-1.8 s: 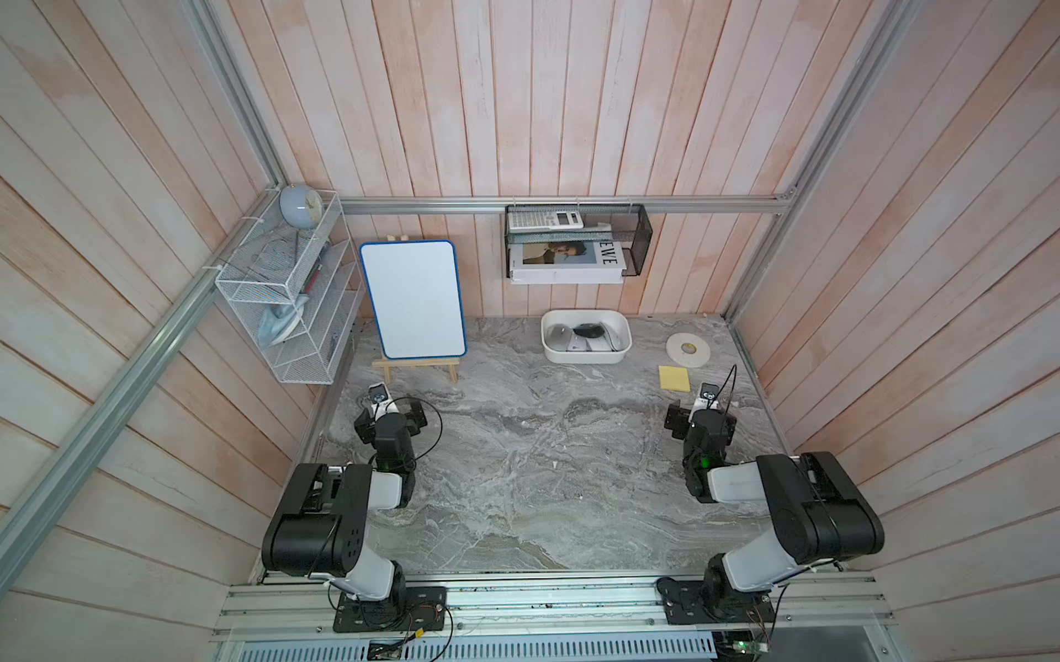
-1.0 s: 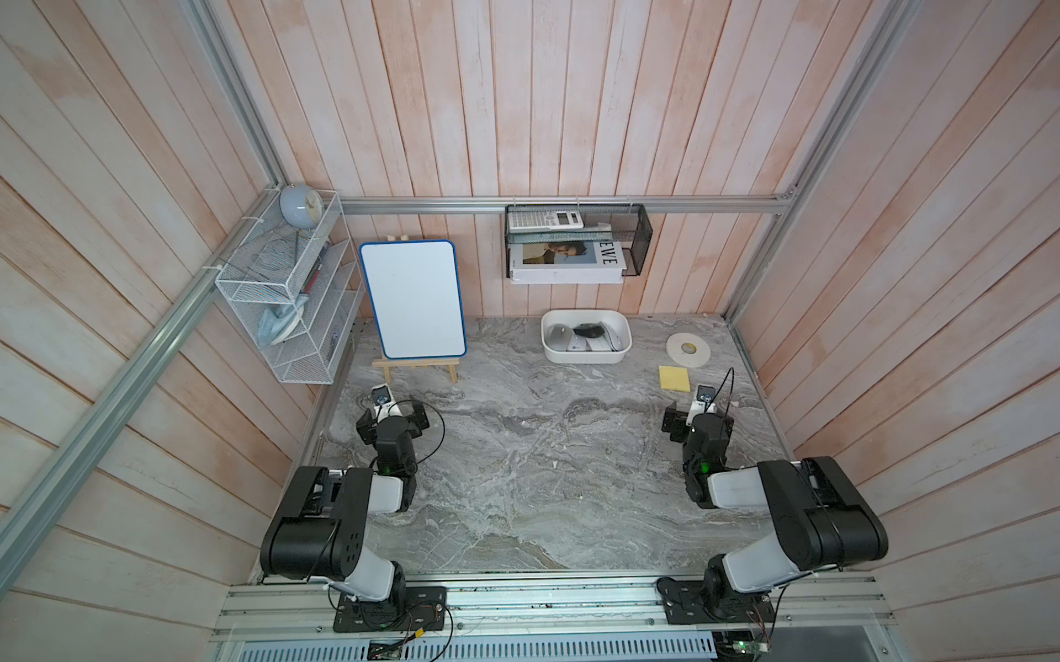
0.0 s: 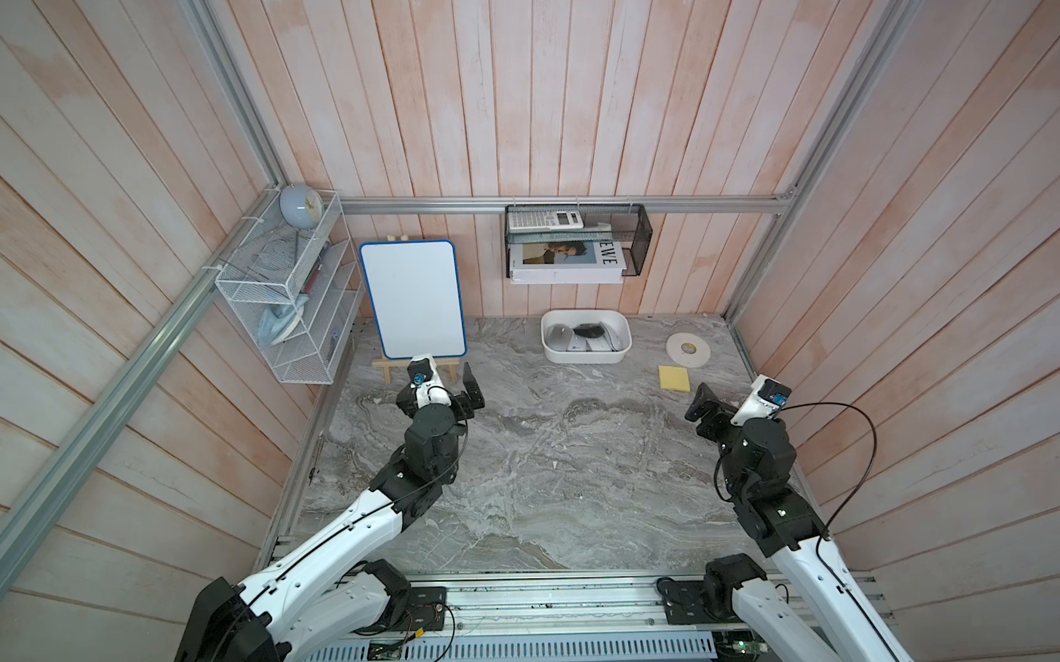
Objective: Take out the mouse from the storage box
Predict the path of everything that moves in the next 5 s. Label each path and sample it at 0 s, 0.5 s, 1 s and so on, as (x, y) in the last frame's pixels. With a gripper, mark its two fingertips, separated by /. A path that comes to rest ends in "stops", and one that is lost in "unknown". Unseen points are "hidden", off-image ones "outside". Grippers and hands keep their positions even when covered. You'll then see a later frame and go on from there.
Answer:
white storage box: (586, 336) (586, 336) (586, 336) (586, 336) (586, 336) (586, 336) (586, 337) (579, 354) (574, 379) (573, 392) (573, 392)
silver mouse: (560, 336) (560, 336) (560, 336) (560, 336) (560, 336) (560, 336) (561, 337) (554, 352) hidden (545, 391) (545, 391)
black mouse: (588, 331) (588, 331) (588, 331) (588, 331) (588, 331) (588, 331) (589, 332) (583, 347) (578, 373) (576, 386) (576, 386)
white mouse with scroll wheel: (613, 338) (613, 338) (613, 338) (613, 338) (613, 338) (613, 338) (614, 339) (608, 356) (604, 382) (603, 394) (603, 394)
robot's left gripper: (419, 375)/(467, 365) (452, 366)/(494, 353) (498, 357)/(534, 340) (525, 351)/(549, 336) (533, 354)/(553, 338) (541, 352)/(552, 344) (545, 348)/(549, 345) (536, 360)/(538, 359) (526, 400)/(529, 398) (509, 409)/(535, 394) (508, 388)/(539, 375)
robot's right gripper: (701, 385)/(744, 403) (688, 404)/(729, 424) (685, 405)/(726, 424) (682, 411)/(723, 429) (683, 410)/(723, 428) (681, 411)/(721, 428) (678, 413)/(718, 430) (674, 415)/(713, 431) (663, 420)/(701, 437) (645, 412)/(681, 427) (610, 384)/(639, 399)

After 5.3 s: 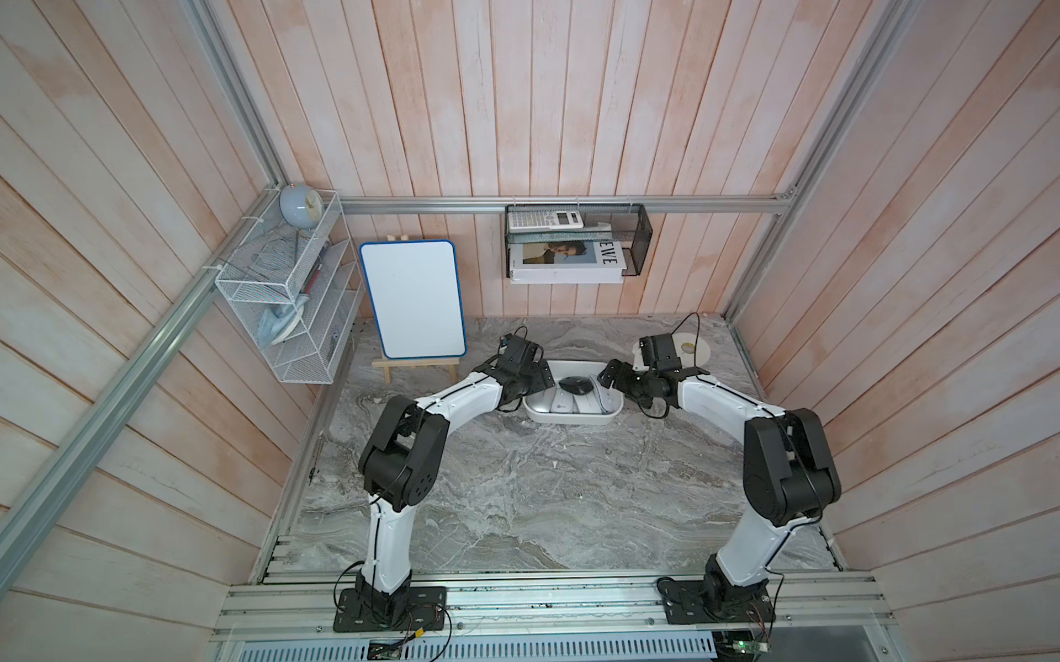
robot's left gripper: (518, 387)/(550, 376) (525, 415)/(557, 406) (519, 420)/(551, 410) (518, 406)/(549, 393) (517, 401)/(547, 387) (509, 411)/(541, 399) (526, 395)/(564, 396) (524, 395)/(560, 404) (518, 396)/(552, 405) (519, 399)/(544, 405) (521, 399)/(542, 403)
robot's right gripper: (597, 378)/(625, 392) (587, 399)/(615, 412) (594, 412)/(623, 426) (595, 384)/(620, 399) (584, 407)/(610, 420) (587, 410)/(614, 421) (603, 421)/(634, 430) (607, 429)/(638, 437) stops

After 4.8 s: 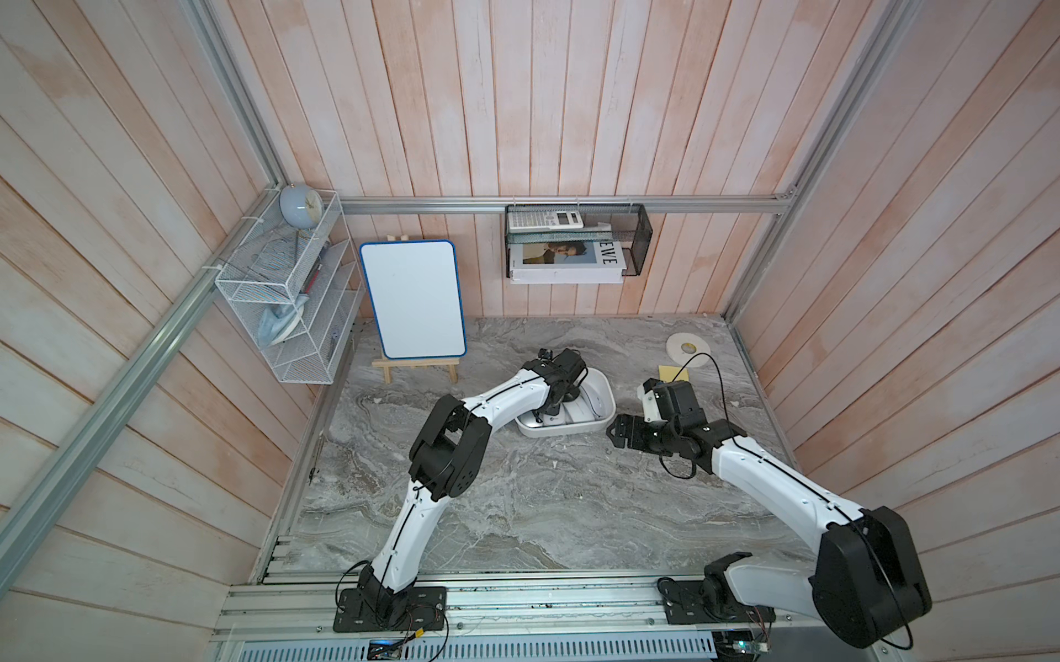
silver mouse: hidden (542, 412) (531, 408) (502, 408) (479, 423) (476, 433) stops
robot's left gripper: (521, 399)/(542, 403) (523, 399)/(545, 404) (519, 393)/(542, 397) (491, 385)/(514, 387) (464, 408)/(487, 408) (464, 417)/(487, 416) (460, 423)/(490, 421) (449, 420)/(486, 416) stops
robot's right gripper: (607, 432)/(639, 438) (607, 432)/(638, 438) (606, 433)/(638, 439) (606, 433)/(638, 439) (607, 435)/(639, 440) (607, 436)/(639, 441) (606, 423)/(640, 426) (578, 396)/(612, 390) (555, 402)/(585, 387) (548, 400)/(574, 382) (545, 405)/(567, 389)

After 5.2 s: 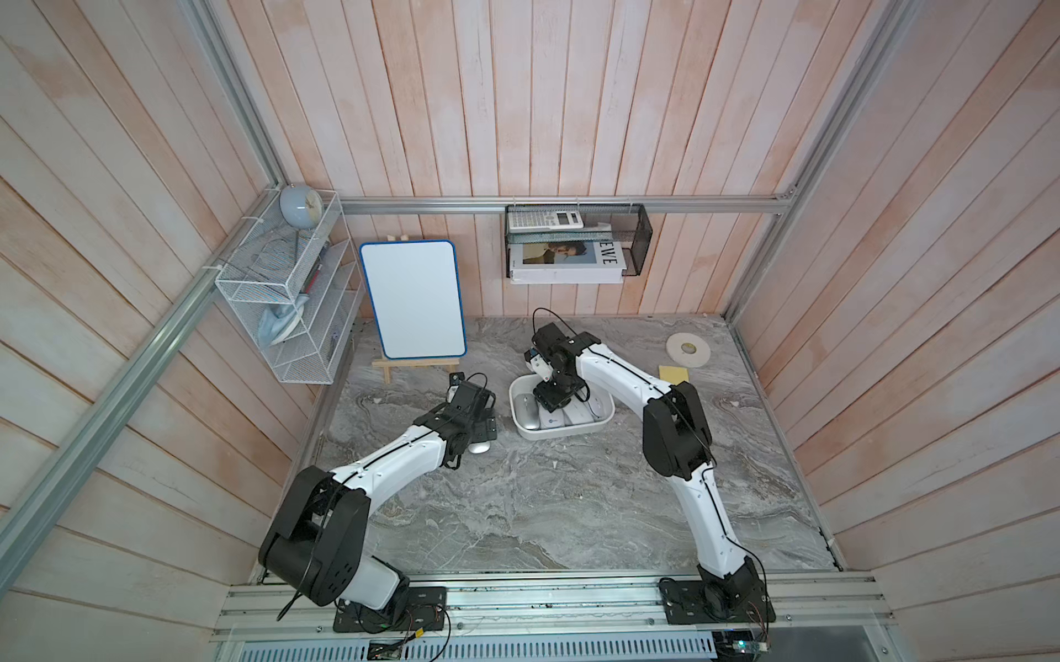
black mouse: (555, 396) (553, 397) (553, 396) (553, 396) (557, 398) (563, 410) (554, 439) (536, 471) (517, 481) (510, 478) (507, 477)
robot's left gripper: (447, 425)/(487, 421) (447, 426)/(487, 423) (446, 427)/(486, 424) (445, 427)/(485, 423) (445, 426)/(485, 423) (443, 428)/(483, 424) (438, 426)/(478, 421) (428, 424)/(469, 417) (418, 425)/(460, 415) stops
robot's right gripper: (543, 408)/(561, 393) (539, 411)/(561, 399) (537, 407)/(562, 398) (535, 408)/(554, 400) (538, 409)/(559, 402) (547, 409)/(570, 403) (541, 450)/(565, 443) (519, 473)/(544, 464) (506, 484)/(530, 476) (497, 479)/(521, 472) (491, 480)/(520, 471)

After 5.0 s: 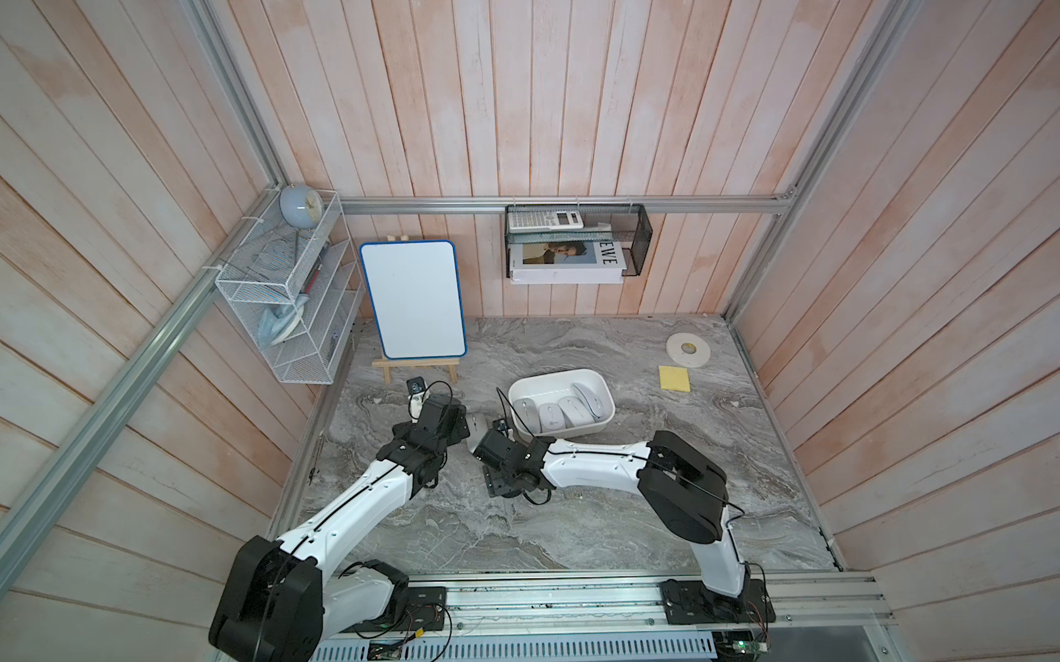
white mouse with scroll wheel: (590, 401) (590, 401) (590, 401) (590, 401) (590, 401) (590, 401) (590, 401) (591, 401) (581, 404) (555, 419) (558, 467)
robot's left gripper: (412, 426)/(454, 413) (412, 425)/(453, 412) (450, 418)/(492, 407) (520, 399)/(560, 390) (564, 399)/(597, 388) (581, 397)/(603, 387) (585, 398)/(602, 391) (589, 398)/(598, 394) (575, 394)/(584, 391) (553, 407)/(562, 404) (558, 455)/(567, 453)
robot's right gripper: (491, 480)/(520, 471) (495, 465)/(529, 454) (567, 425)/(604, 422) (613, 426)/(652, 429) (631, 436)/(671, 440) (640, 440)/(681, 446) (642, 444)/(683, 450) (642, 444)/(683, 451) (640, 443)/(680, 449) (633, 442)/(673, 447) (627, 445)/(665, 451)

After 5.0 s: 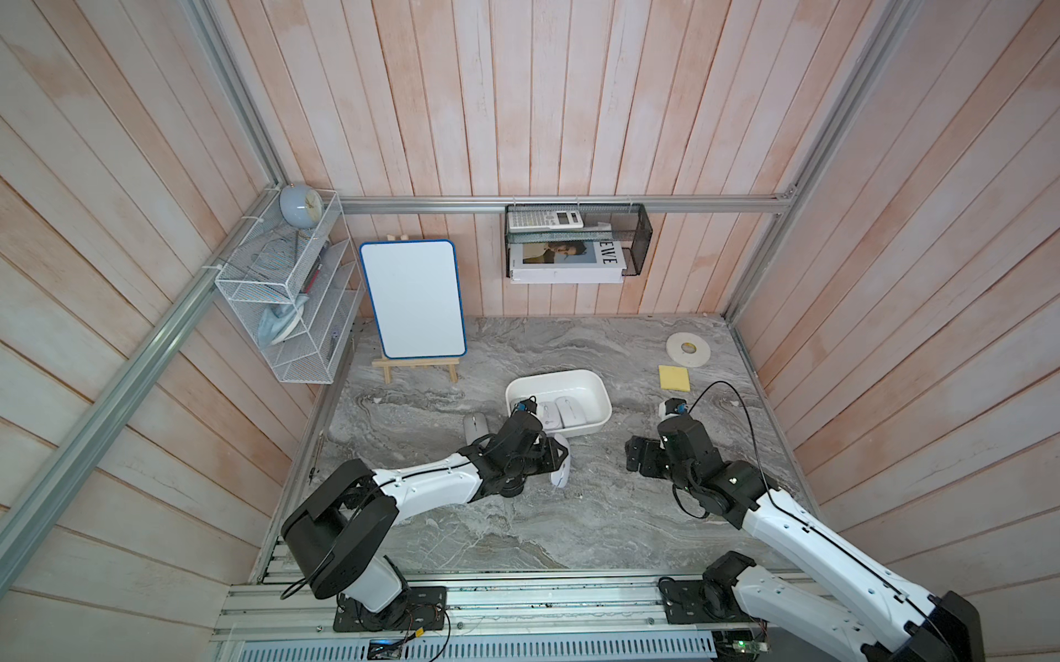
white mouse with scroll wheel: (558, 467) (557, 478) (557, 489) stops
robot's left gripper: (558, 455)/(567, 453) (566, 476)/(574, 475) (560, 485)/(569, 483) (550, 484)/(566, 480) (537, 481)/(561, 476) (515, 453)/(551, 452) (444, 431)/(485, 420) (421, 448)/(463, 436) stops
robot's right gripper: (627, 445)/(665, 451) (622, 446)/(660, 452) (620, 447)/(657, 453) (619, 444)/(656, 450) (619, 444)/(656, 450) (617, 434)/(656, 439) (592, 420)/(630, 421) (560, 408)/(595, 401) (554, 417)/(586, 407) (561, 416)/(591, 407) (564, 418)/(591, 411)

